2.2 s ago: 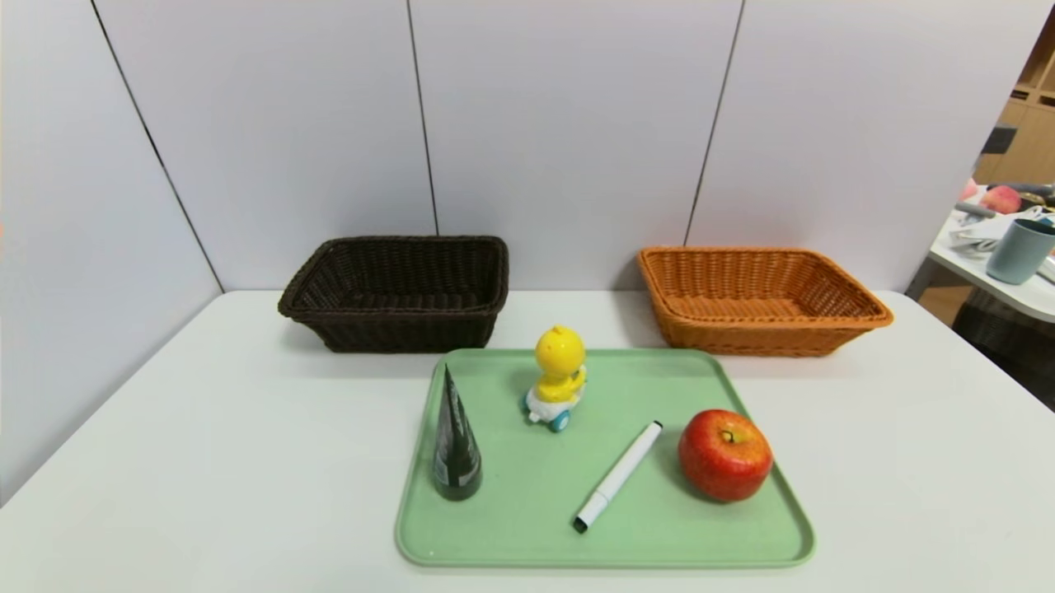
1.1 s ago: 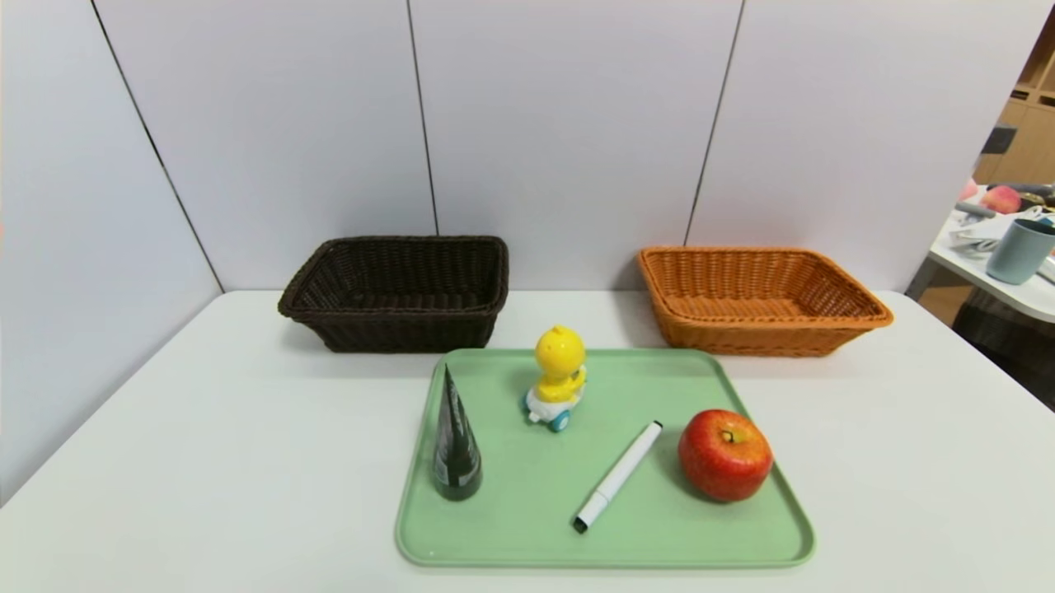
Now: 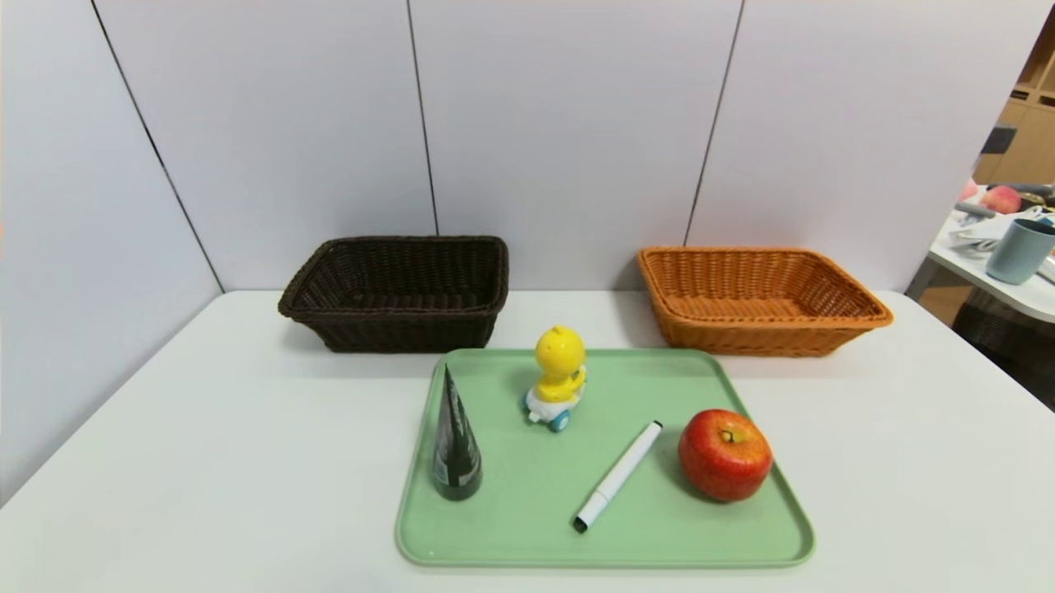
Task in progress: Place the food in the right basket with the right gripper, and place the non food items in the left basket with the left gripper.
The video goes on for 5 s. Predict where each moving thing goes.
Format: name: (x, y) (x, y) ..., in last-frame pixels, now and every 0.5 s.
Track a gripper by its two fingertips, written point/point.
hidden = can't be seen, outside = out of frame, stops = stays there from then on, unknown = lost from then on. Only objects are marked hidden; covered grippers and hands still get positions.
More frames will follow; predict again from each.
robot's left gripper: outside outside/(73, 485) (73, 435)/(172, 434) (204, 410)/(285, 418) (299, 440)/(384, 470) (375, 452)/(456, 498) (410, 455)/(491, 501) (420, 437)/(501, 483) (443, 420)/(522, 459) (441, 420)/(518, 458) (451, 422)/(498, 445)
robot's right gripper: outside (1035, 481)/outside (946, 464)/(1028, 444) (905, 461)/(980, 436) (858, 455)/(927, 427) (837, 441)/(906, 416) (832, 433)/(901, 408) (834, 433)/(903, 409) (847, 432)/(915, 405) (856, 433)/(925, 405) (857, 433)/(925, 405)

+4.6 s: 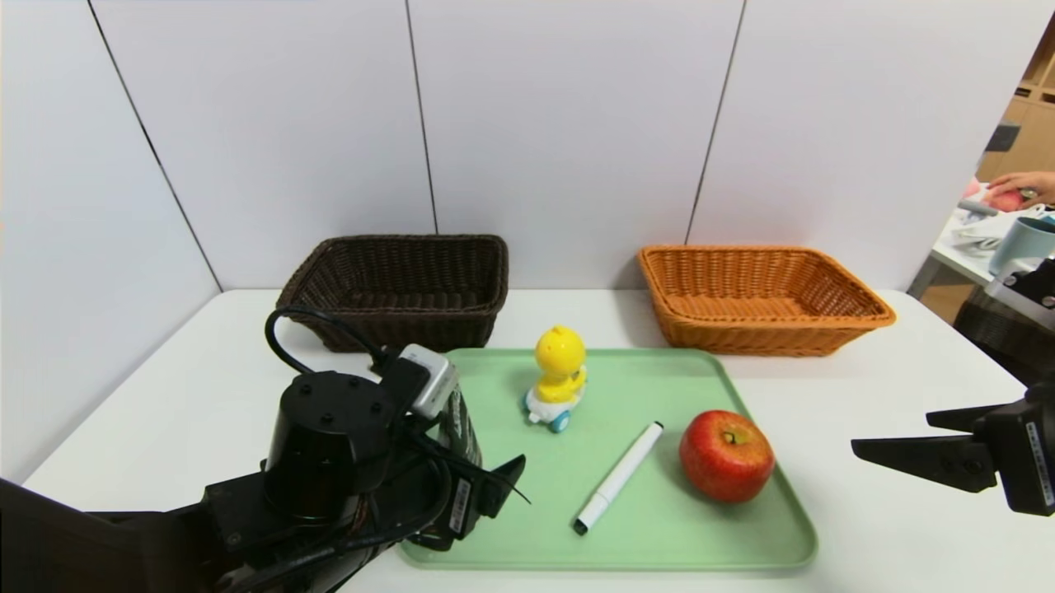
black cosmetic tube: (457, 443) (460, 441) (463, 440) (421, 340) (379, 247) (367, 220) (372, 257) (374, 269) stops
robot's left gripper: (439, 417)/(517, 455) (454, 425)/(494, 445) (466, 429)/(481, 437) (420, 332)/(437, 338) (376, 233)/(393, 237) (375, 220)/(389, 223) (379, 261)/(391, 263) (369, 260)/(405, 267) (338, 227)/(395, 237) (299, 201)/(373, 214) (376, 277)/(446, 304)
robot's right gripper: (857, 433)/(925, 405) (857, 435)/(925, 406) (856, 437)/(923, 407) (856, 436)/(923, 405) (852, 435)/(919, 404) (848, 434)/(915, 404) (840, 440)/(907, 410) (838, 441)/(904, 411) (840, 446)/(906, 416) (846, 451)/(914, 421) (856, 459)/(924, 428)

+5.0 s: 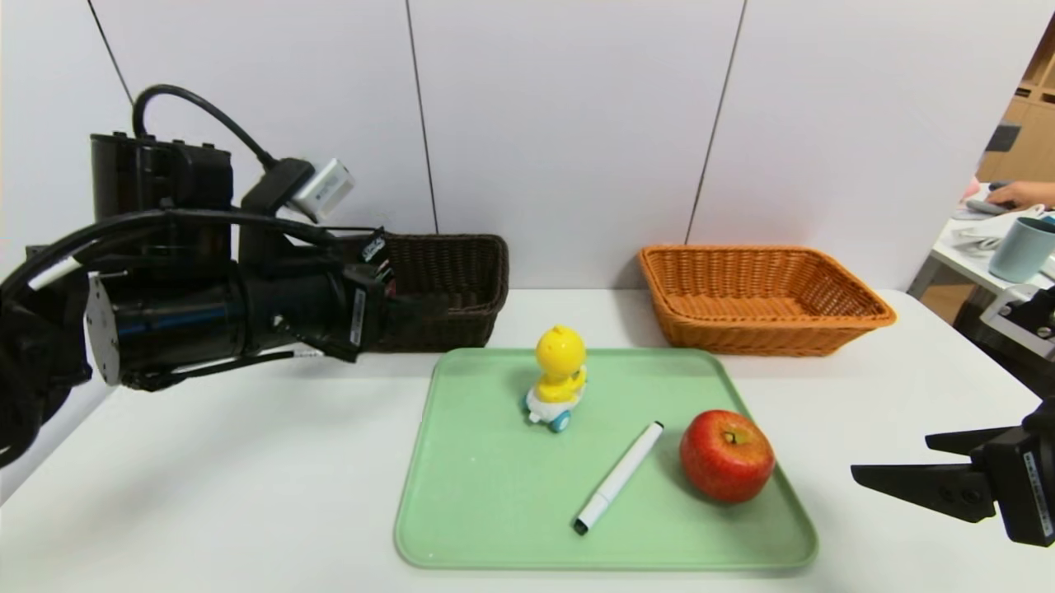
yellow duck toy: (557, 379) (557, 379) (557, 379) (557, 379) (557, 379) (557, 379) (557, 379) (556, 378) (556, 375) (552, 355) (535, 317)
robot's left gripper: (376, 277)/(446, 304) (479, 375)/(549, 433) (520, 382)/(589, 436) (527, 376)/(593, 422) (529, 374)/(592, 416) (536, 370)/(597, 410) (536, 364)/(597, 401) (544, 368)/(589, 395) (550, 372)/(580, 391) (548, 348)/(575, 363) (530, 302)/(561, 317)

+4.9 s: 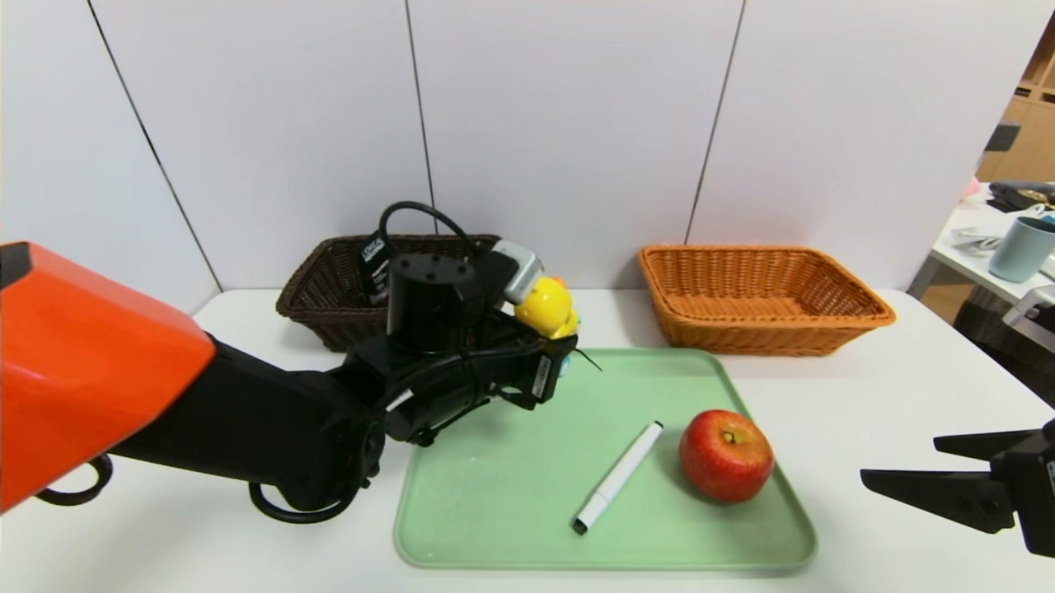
yellow duck toy: (546, 324) (504, 297) (462, 269) (424, 246) (432, 273) (435, 277) (435, 277) hidden (435, 277) stops
robot's left gripper: (541, 320)/(571, 335) (455, 239)/(485, 249) (411, 230)/(439, 236) (420, 251)/(445, 256) (418, 272)/(453, 279) (401, 236)/(453, 246) (426, 212)/(497, 229) (521, 326)/(604, 369) (572, 404)/(654, 471) (577, 410)/(654, 481) (578, 411)/(656, 472)
robot's right gripper: (866, 463)/(933, 430) (868, 466)/(935, 432) (871, 472)/(938, 437) (872, 472)/(939, 436) (871, 473)/(937, 438) (871, 471)/(938, 438) (871, 472)/(939, 439) (876, 478)/(943, 444) (887, 485)/(955, 450) (900, 495)/(968, 458) (902, 495)/(970, 460)

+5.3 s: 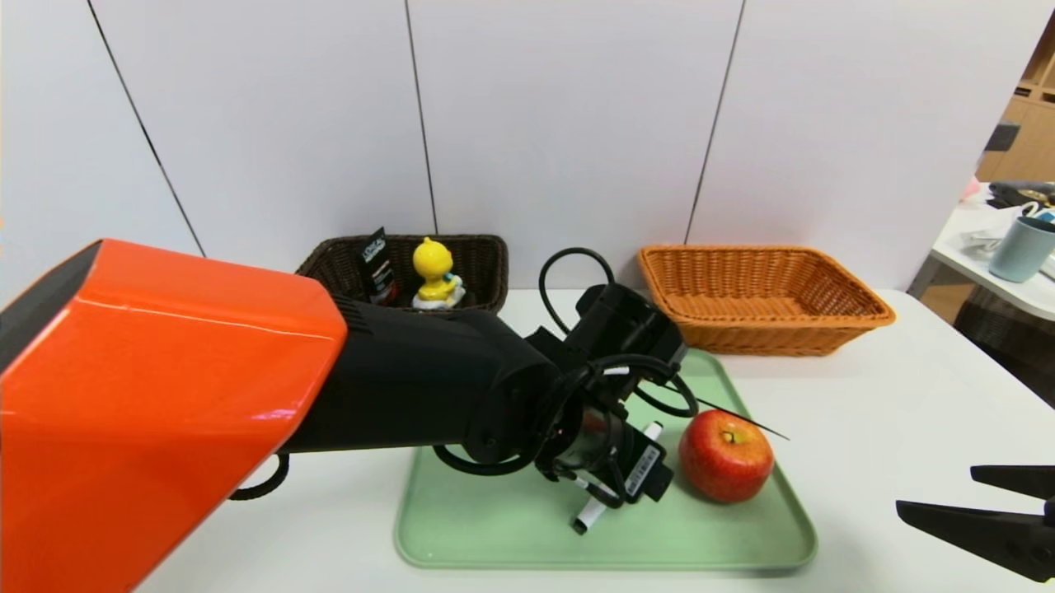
white marker pen: (618, 476) (618, 476) (618, 476) (614, 471) (610, 465) (562, 394) (457, 296) (426, 271) (395, 246) (392, 257) hidden
robot's left gripper: (580, 415)/(655, 470) (580, 424)/(652, 479) (577, 424)/(648, 478) (595, 441)/(626, 465) (611, 454)/(617, 459) (584, 377)/(590, 381) (441, 272)/(446, 276) (388, 235)/(391, 240) (389, 239)/(391, 244) (404, 263)/(407, 273) (398, 246)/(413, 285)

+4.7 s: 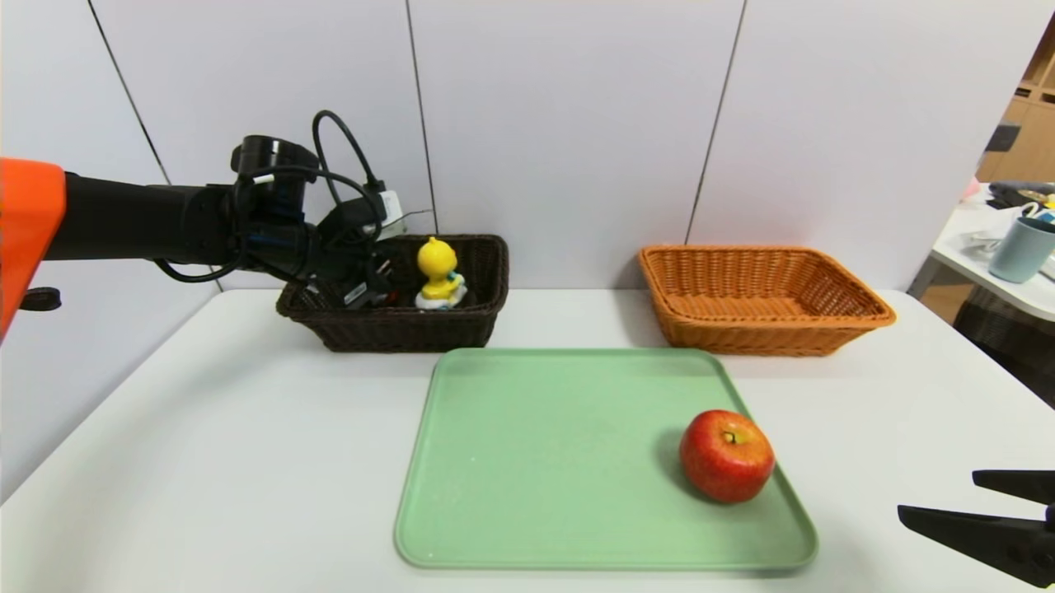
red apple: (725, 456) (725, 456) (725, 456) (725, 456) (725, 456) (725, 456) (725, 456) (725, 456) (724, 456) (723, 440) (732, 373)
robot's left gripper: (403, 256)/(412, 285) (393, 243)/(417, 283) (367, 274)/(413, 298) (402, 362)/(458, 394) (447, 382)/(506, 423) (468, 406)/(526, 456) (476, 414)/(533, 467) (476, 415)/(534, 468) (481, 407)/(539, 459) stops
robot's right gripper: (903, 499)/(972, 463) (894, 485)/(963, 451) (871, 459)/(939, 428) (808, 420)/(874, 393) (749, 387)/(813, 369) (720, 407)/(786, 390) (695, 427)/(762, 405) (680, 445)/(746, 420) (670, 459)/(737, 432) (679, 459)/(728, 437) (687, 368)/(739, 352)

